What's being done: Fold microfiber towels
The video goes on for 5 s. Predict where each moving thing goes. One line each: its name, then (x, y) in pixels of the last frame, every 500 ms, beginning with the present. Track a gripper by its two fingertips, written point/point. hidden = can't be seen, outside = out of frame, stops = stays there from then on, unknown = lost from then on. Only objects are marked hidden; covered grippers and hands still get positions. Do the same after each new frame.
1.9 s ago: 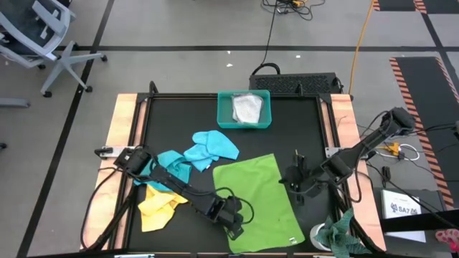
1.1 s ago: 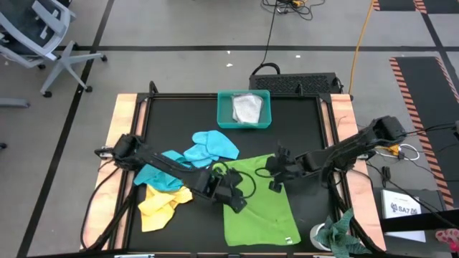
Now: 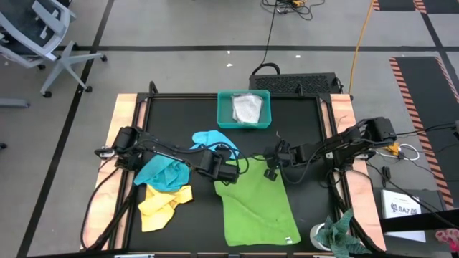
green microfiber towel: (257, 201) (261, 195) stops
light blue microfiber towel: (210, 148) (210, 148) (210, 148) (205, 147) (193, 143) stops
robot's left gripper: (216, 160)/(221, 165) (214, 157)/(219, 162) (219, 141)/(224, 145) (208, 145)/(212, 150) (187, 139)/(192, 143) (210, 134)/(216, 137) (221, 142)/(226, 146) (226, 141)/(230, 146) (227, 145)/(231, 149) stops
robot's right gripper: (275, 159)/(275, 159) (279, 152)/(279, 152) (268, 157)/(268, 157) (271, 153)/(271, 153) (271, 152)/(271, 152) (278, 149)/(278, 149) (287, 157)/(287, 157) (279, 151)/(279, 151) (280, 147)/(280, 147) (286, 151)/(290, 147) (286, 153)/(290, 148)

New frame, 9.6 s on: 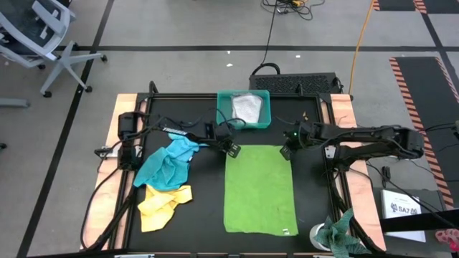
green microfiber towel: (260, 190) (260, 186) (259, 182) (258, 181) (257, 188) (257, 194) (258, 199) (258, 202) (258, 202) (257, 204) (256, 206)
robot's left gripper: (230, 147)/(230, 147) (236, 142)/(236, 142) (235, 137)/(235, 137) (230, 138)/(230, 138) (230, 149)/(230, 149) (230, 167)/(230, 167) (226, 188)/(226, 188) (230, 209)/(230, 209) (227, 213)/(228, 213) (227, 219)/(227, 220) (229, 224)/(229, 225)
robot's right gripper: (283, 146)/(283, 146) (286, 142)/(286, 142) (286, 141)/(286, 141) (286, 148)/(286, 148) (287, 166)/(287, 166) (286, 187)/(286, 187) (290, 212)/(290, 212) (297, 219)/(297, 219) (294, 222)/(294, 222) stops

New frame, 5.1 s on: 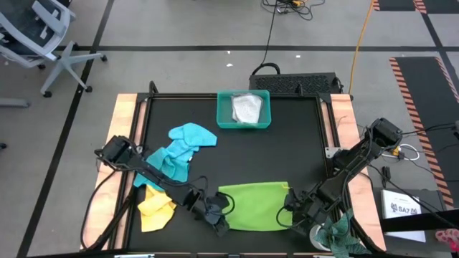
green microfiber towel: (255, 206) (255, 208) (255, 208) (255, 208) (255, 208) (254, 205) (252, 197) (253, 191) (255, 188) (255, 192) (256, 195)
robot's left gripper: (227, 225)/(227, 226) (226, 222)/(227, 222) (225, 218)/(228, 223) (229, 203)/(233, 207) (228, 192)/(231, 196) (219, 186)/(223, 190) (221, 175)/(225, 179) (221, 172)/(225, 176) (222, 177)/(225, 181) (224, 191)/(227, 195) (223, 198)/(226, 202)
robot's right gripper: (293, 224)/(294, 219) (293, 224)/(295, 219) (293, 224)/(295, 219) (284, 217)/(285, 212) (277, 197)/(277, 197) (279, 192)/(279, 192) (275, 177)/(275, 177) (275, 165)/(275, 165) (267, 171)/(267, 171) (269, 187)/(269, 187) (271, 191)/(271, 191)

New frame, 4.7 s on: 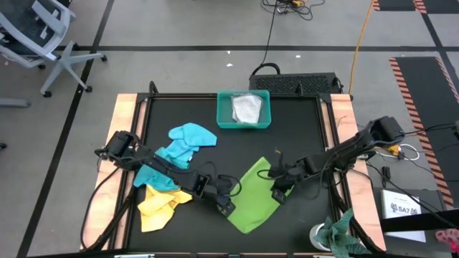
green microfiber towel: (256, 195) (256, 195) (252, 186) stops
robot's left gripper: (228, 200)/(231, 204) (221, 197)/(225, 201) (223, 194)/(226, 198) (226, 187)/(230, 191) (229, 185)/(233, 188) stops
robot's right gripper: (271, 190)/(271, 190) (271, 188)/(271, 188) (260, 169)/(260, 169) (257, 192)/(257, 192) (257, 189)/(257, 189) (259, 202)/(259, 202) (263, 212)/(263, 212) (268, 217)/(268, 217) (264, 218)/(264, 218) (264, 213)/(264, 213) (263, 190)/(263, 190)

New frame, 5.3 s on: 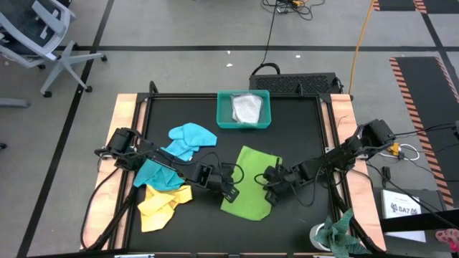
robot's left gripper: (230, 184)/(233, 188) (232, 183)/(235, 187) (232, 182)/(236, 186) (232, 180)/(236, 184) (232, 180)/(236, 184) (232, 180)/(236, 184) (232, 184)/(235, 188) (237, 204)/(237, 209) (236, 208)/(236, 209) (232, 216)/(232, 217) (233, 229)/(231, 235)
robot's right gripper: (263, 189)/(263, 189) (261, 182)/(261, 182) (250, 184)/(250, 184) (256, 200)/(256, 200) (257, 200)/(257, 200) (264, 212)/(264, 212) (270, 220)/(270, 220) (270, 218)/(270, 218) (274, 214)/(274, 214) (280, 221)/(280, 221) (278, 231)/(277, 227)

